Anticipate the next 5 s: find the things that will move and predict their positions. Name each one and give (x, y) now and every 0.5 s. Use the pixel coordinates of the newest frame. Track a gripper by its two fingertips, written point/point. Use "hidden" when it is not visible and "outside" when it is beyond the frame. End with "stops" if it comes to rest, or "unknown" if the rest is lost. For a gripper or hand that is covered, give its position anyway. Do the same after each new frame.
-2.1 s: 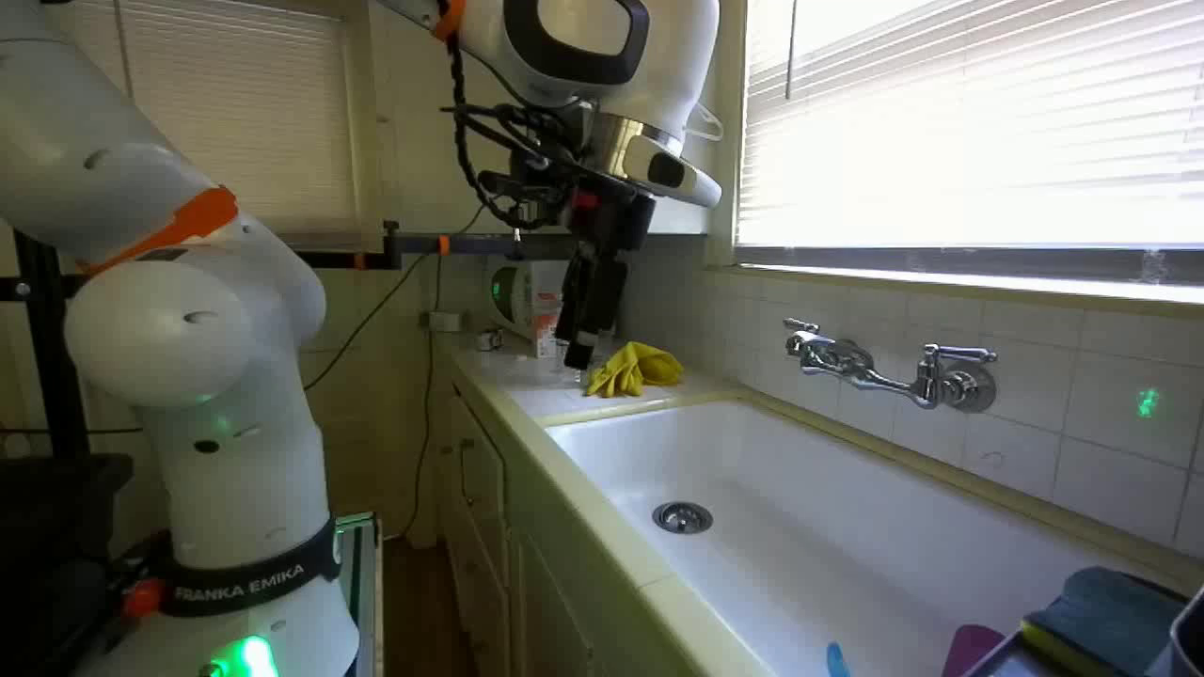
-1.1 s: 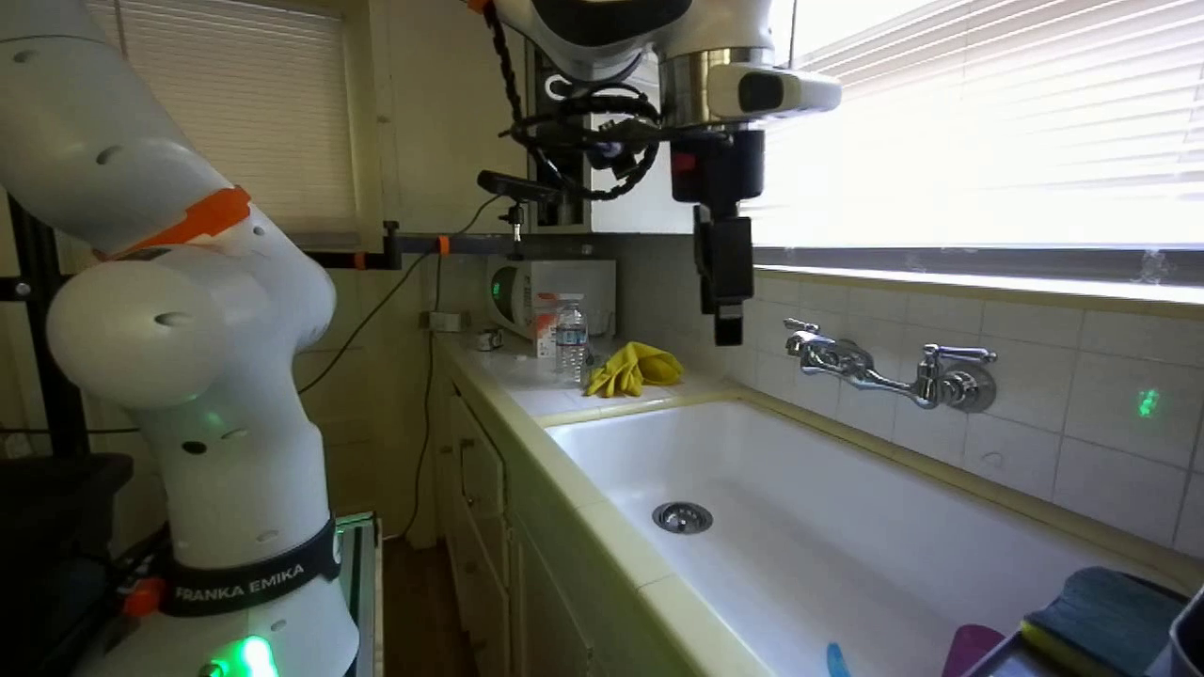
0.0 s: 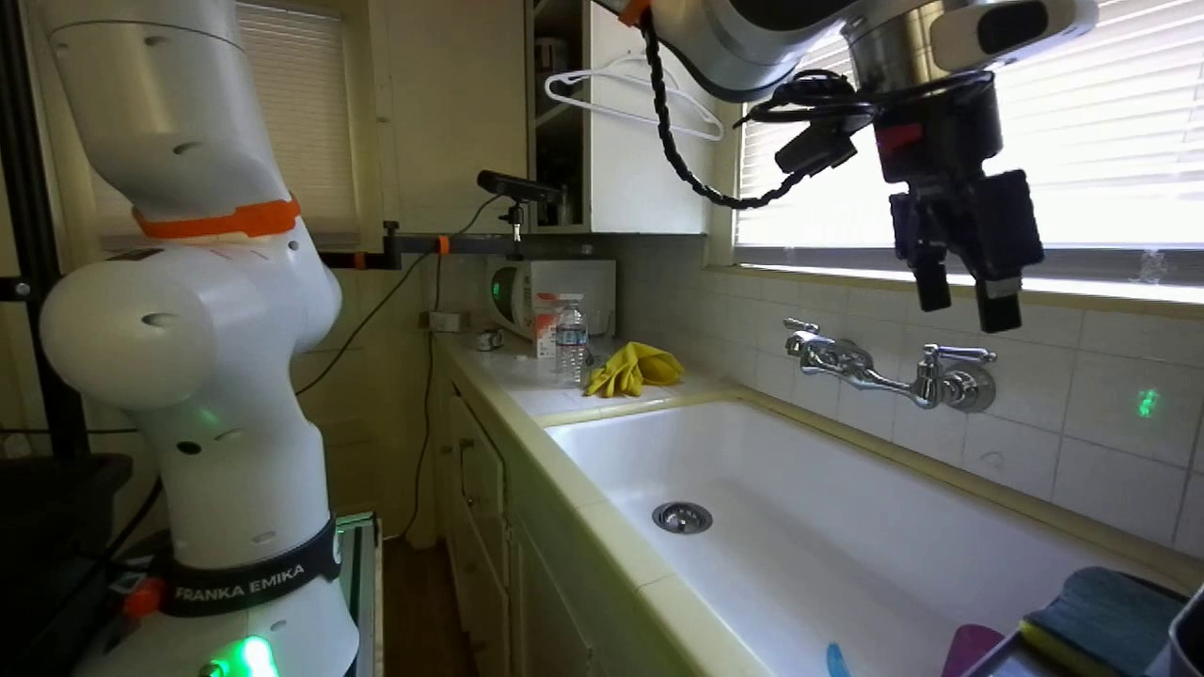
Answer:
gripper: (1003, 330)/(940, 312) (1024, 331)/(958, 313) (1151, 348)/(1082, 317) outside/(1193, 361) outside outside outside outside outside outside outside

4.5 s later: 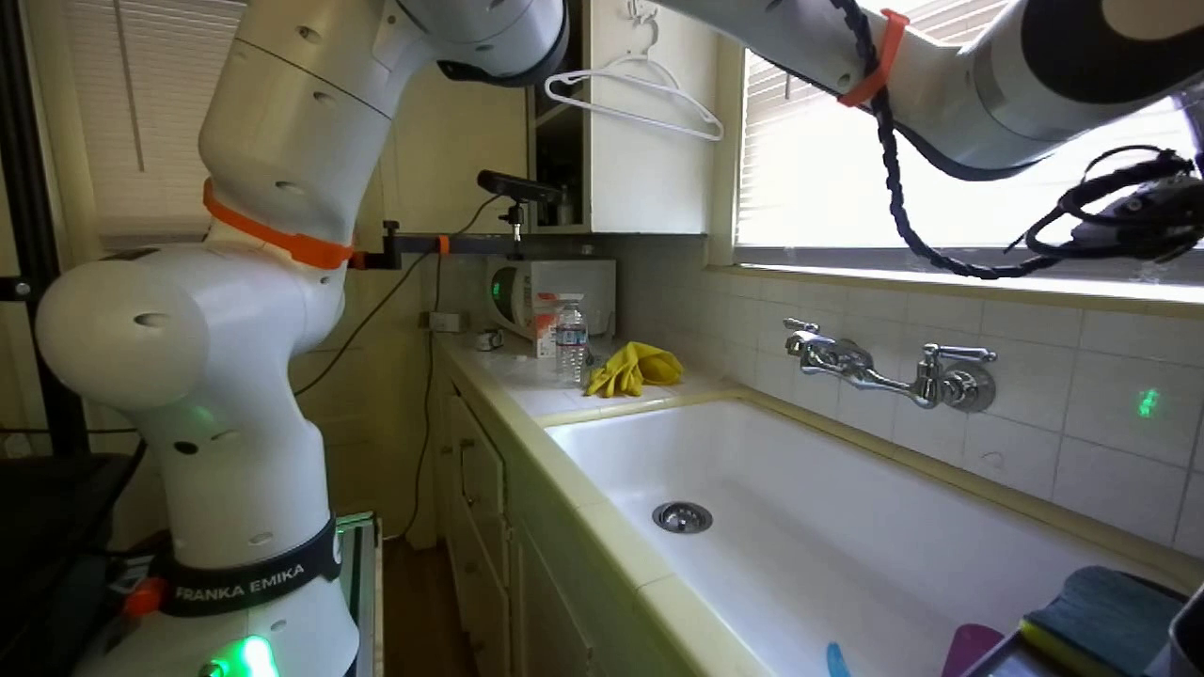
metal spoon: hidden hidden hidden (1129, 350) (1012, 372) (905, 418) (847, 467) (825, 482) (823, 484) (813, 505) (798, 539)
gripper: outside outside outside outside (1025, 306)/(1018, 306) (917, 368)/(911, 367) (866, 418)/(861, 415) (844, 435)/(839, 431) (844, 435)/(839, 431) (841, 453)/(836, 449) (812, 489)/(807, 486)

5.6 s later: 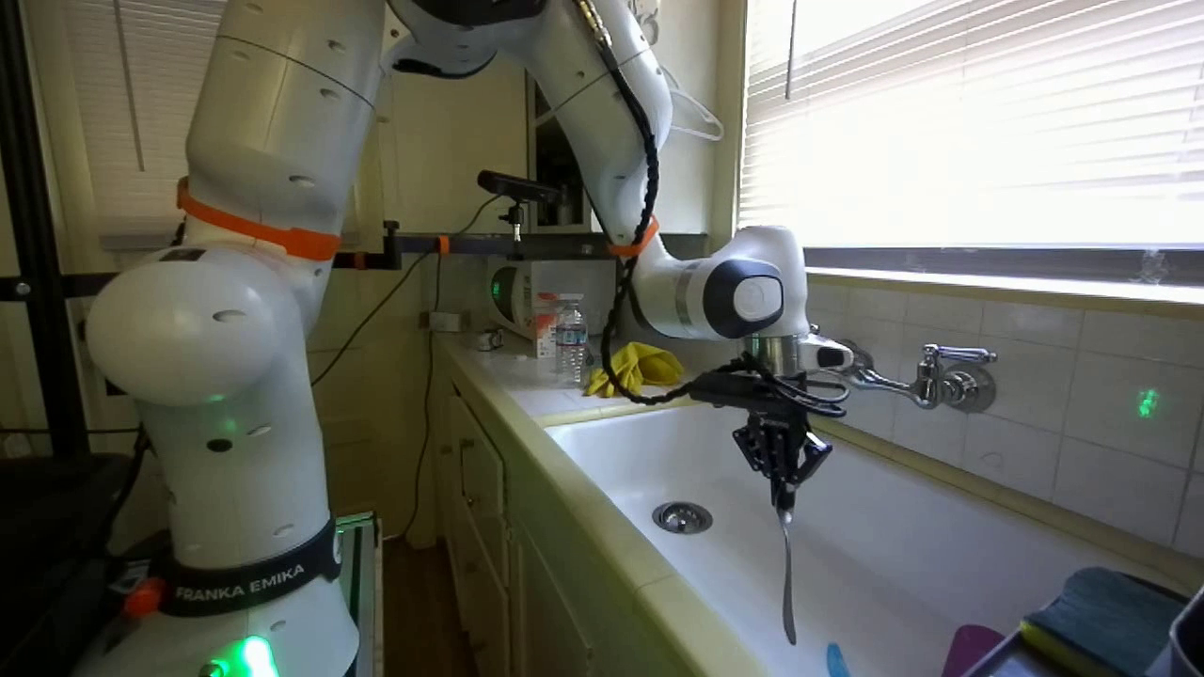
metal spoon: (786, 560) (778, 566) (769, 571) (766, 590) (769, 601) (773, 606) (777, 609) (795, 597) (820, 588) (820, 573) (811, 565)
gripper: (787, 505)/(781, 503) (770, 510)/(764, 509) (760, 518)/(754, 517) (756, 537)/(750, 536) (757, 547)/(751, 546) (764, 557)/(758, 556) (761, 558)/(755, 558) (769, 548)/(763, 549) (790, 544)/(784, 545) (785, 531)/(780, 533) (776, 529)/(771, 530)

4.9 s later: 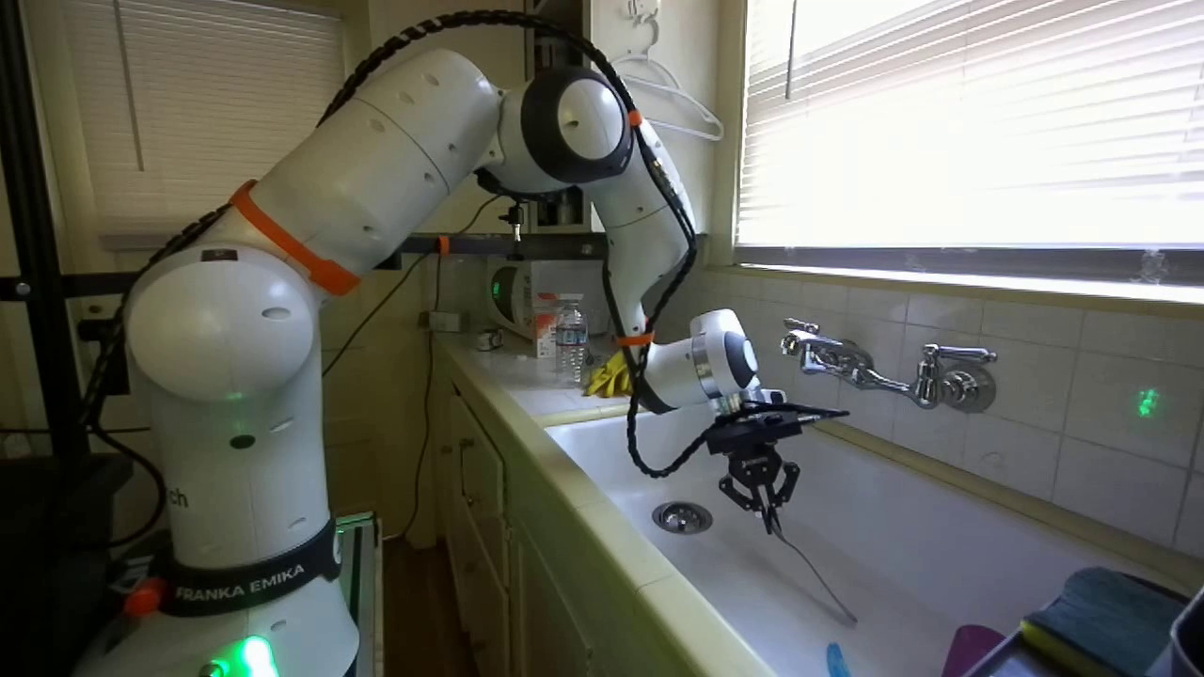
gripper: (777, 528)/(772, 529) (776, 530)/(769, 531) (780, 533)/(758, 537) (782, 521)/(736, 527) (779, 510)/(725, 509) (761, 498)/(714, 485) (743, 495)/(707, 475) (716, 497)/(689, 477) (697, 484)/(671, 467) (700, 470)/(670, 456) (735, 452)/(697, 439)

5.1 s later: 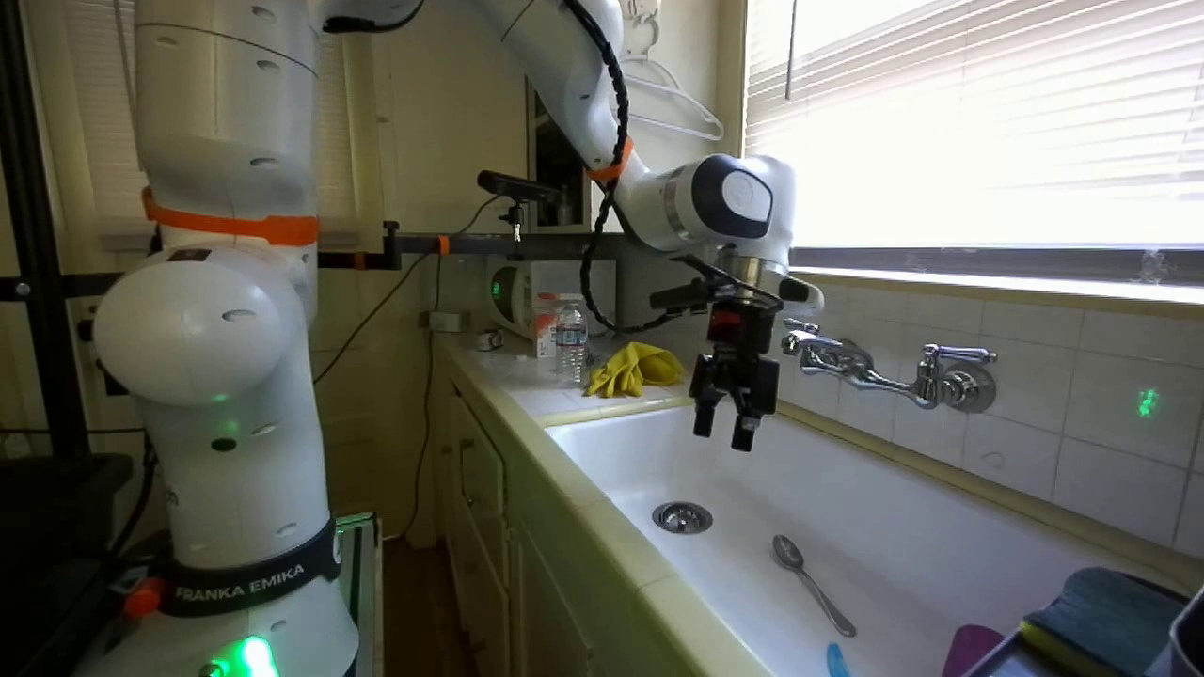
gripper: (742, 450)/(704, 437) (816, 427)/(773, 413) (900, 398)/(852, 381) (912, 389)/(867, 368) (969, 357)/(918, 337) (1034, 335)/(975, 318) (1049, 340)/(986, 325) (1050, 352)/(984, 339) (1053, 363)/(985, 352) stops

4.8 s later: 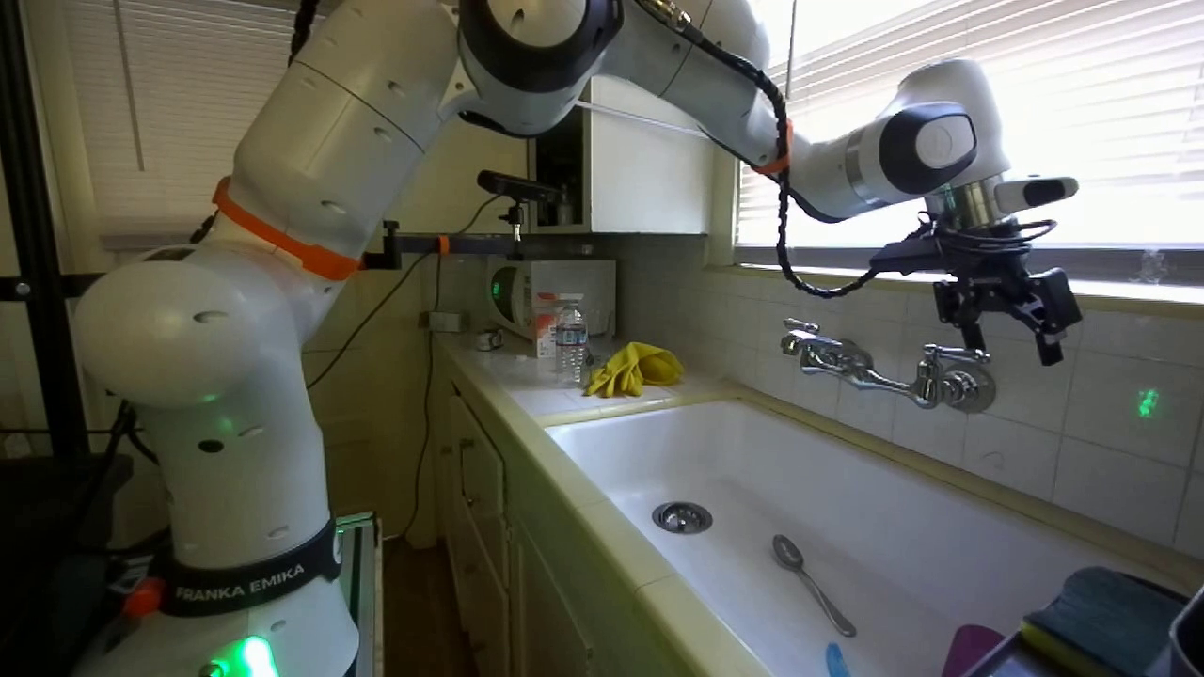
gripper: (1053, 362)/(982, 355) (1052, 361)/(979, 356) (1053, 359)/(979, 356) (1054, 356)/(979, 355) (1059, 355)/(983, 353) (1044, 343)/(971, 336) (1030, 352)/(955, 347) (1017, 370)/(946, 360) (1021, 376)/(951, 362) (1034, 383)/(966, 365) (1078, 374)/(1005, 356)

